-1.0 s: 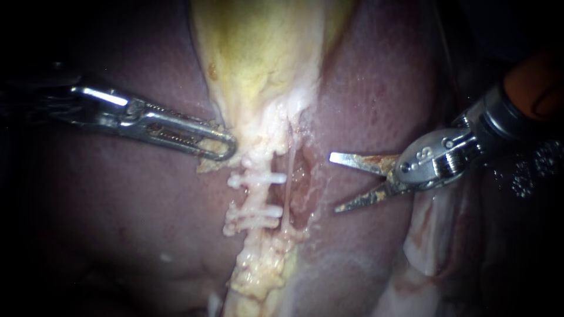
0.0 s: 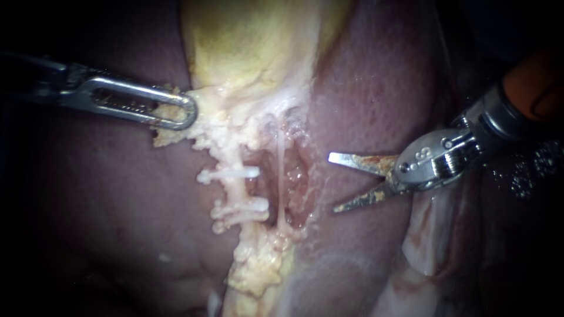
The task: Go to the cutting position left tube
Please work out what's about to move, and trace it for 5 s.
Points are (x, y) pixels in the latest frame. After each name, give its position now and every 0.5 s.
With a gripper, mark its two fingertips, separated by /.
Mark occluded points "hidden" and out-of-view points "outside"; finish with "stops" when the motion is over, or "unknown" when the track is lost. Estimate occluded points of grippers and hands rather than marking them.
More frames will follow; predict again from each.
white tube with clips: (236, 190) (233, 188) (233, 188) (233, 188) (233, 188) (231, 188) (225, 188) (219, 190) (223, 191) (221, 195) (216, 194)
right gripper: (329, 157)/(333, 210) (316, 161)/(318, 214) (280, 173)/(282, 224) (265, 175)/(268, 222) (249, 177)/(253, 221) (235, 177)/(228, 217) (221, 179)/(203, 216) (211, 184)/(189, 221) (204, 191)/(198, 228) (191, 195)/(198, 240) (184, 193)/(185, 234)

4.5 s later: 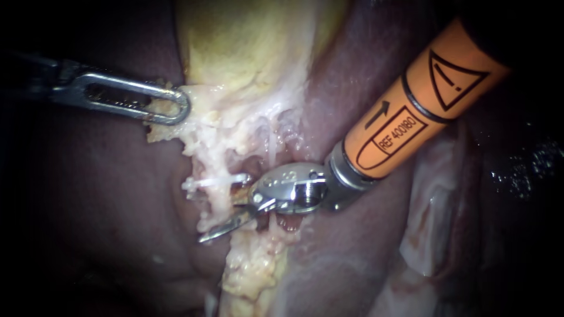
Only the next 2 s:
white tube with clips: (221, 195) (216, 194) (212, 193) (209, 200) (207, 208)
right gripper: (191, 195)/(198, 240) (184, 193)/(185, 234) (178, 190)/(173, 228) (167, 200)/(166, 242) (155, 214)/(160, 260)

